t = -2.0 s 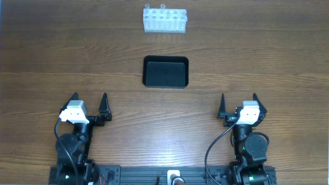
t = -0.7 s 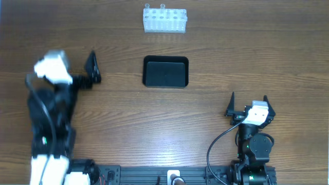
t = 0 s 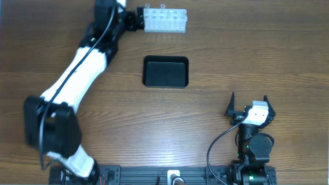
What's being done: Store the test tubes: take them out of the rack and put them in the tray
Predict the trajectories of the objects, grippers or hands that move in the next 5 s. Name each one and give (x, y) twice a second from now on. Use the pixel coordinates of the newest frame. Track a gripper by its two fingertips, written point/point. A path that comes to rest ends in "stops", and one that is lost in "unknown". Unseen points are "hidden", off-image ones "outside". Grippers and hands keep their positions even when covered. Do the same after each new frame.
clear test tube: (148, 14) hidden hidden (148, 14) hidden hidden hidden hidden hidden hidden (153, 63)
robot's left gripper: (117, 3)/(143, 5) outside/(151, 1) (133, 2)/(156, 4) (136, 3)/(155, 5) (140, 1)/(152, 3) (144, 3)/(152, 4) (147, 3)/(151, 4) (147, 3)/(150, 4) outside outside (151, 45)/(154, 45)

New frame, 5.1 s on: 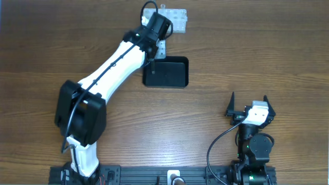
clear test tube: (153, 63) (151, 72) stops
robot's left gripper: (152, 48)/(154, 48) (151, 56)/(153, 56) (149, 59)/(154, 59) (146, 25)/(158, 25) outside (151, 1)/(162, 5) (153, 1)/(164, 5) (156, 4)/(165, 8) (158, 2)/(167, 6) (160, 1)/(167, 4) (162, 5)/(166, 7)

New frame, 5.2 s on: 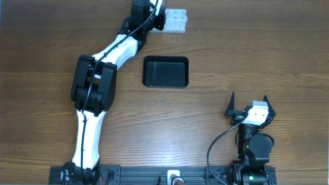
clear test tube: hidden hidden hidden (162, 41) (162, 53) (161, 67) (159, 73) (159, 76) stops
robot's left gripper: (163, 6)/(165, 7) (163, 5)/(165, 6) outside (157, 6)/(160, 6) (161, 47)/(164, 47) (160, 55)/(163, 55) (159, 61)/(161, 61) (159, 66)/(162, 66) (158, 67)/(160, 67) (151, 62)/(161, 63) (82, 5)/(108, 1)

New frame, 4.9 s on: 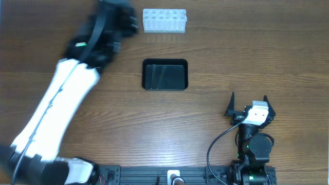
robot's left gripper: (101, 12)/(125, 9) (51, 30)/(85, 28) (63, 76)/(95, 77) (71, 86)/(101, 88) (79, 92)/(107, 94) stops
robot's right gripper: (235, 93)/(264, 96) (235, 93)/(264, 96) (235, 93)/(264, 96) (235, 93)/(264, 96) (235, 93)/(264, 96) (235, 93)/(264, 96) (235, 93)/(264, 96) (234, 92)/(264, 95) (226, 74)/(255, 74) (175, 45)/(198, 37) (154, 25)/(177, 21)

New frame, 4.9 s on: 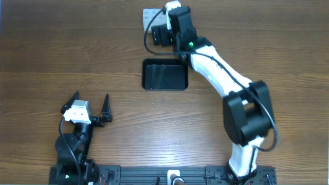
clear test tube: hidden hidden hidden hidden hidden hidden hidden hidden (179, 35) (169, 52) (160, 70)
robot's right gripper: (155, 29)/(178, 23) (153, 15)/(176, 13) (160, 14)/(173, 13) (163, 14)/(171, 13) (165, 13)/(170, 13) (166, 13)/(168, 13) (167, 13)/(168, 12) outside (183, 2)/(184, 2) (168, 46)/(169, 45) (160, 58)/(162, 58)

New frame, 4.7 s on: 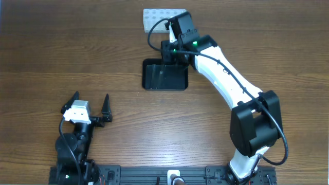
clear test tube: (161, 77) (163, 77) (167, 81) (172, 84) stops
clear test tube: (163, 64) (158, 73) (160, 77) (162, 80) stops
robot's right gripper: (164, 51)/(165, 51) (158, 63)/(160, 62) (153, 62)/(163, 61) (168, 30)/(192, 28) (173, 11)/(198, 10) (176, 12)/(199, 12) (177, 10)/(199, 10) (180, 12)/(195, 12) (183, 13)/(191, 13) (183, 13)/(189, 13) (184, 13)/(188, 13)

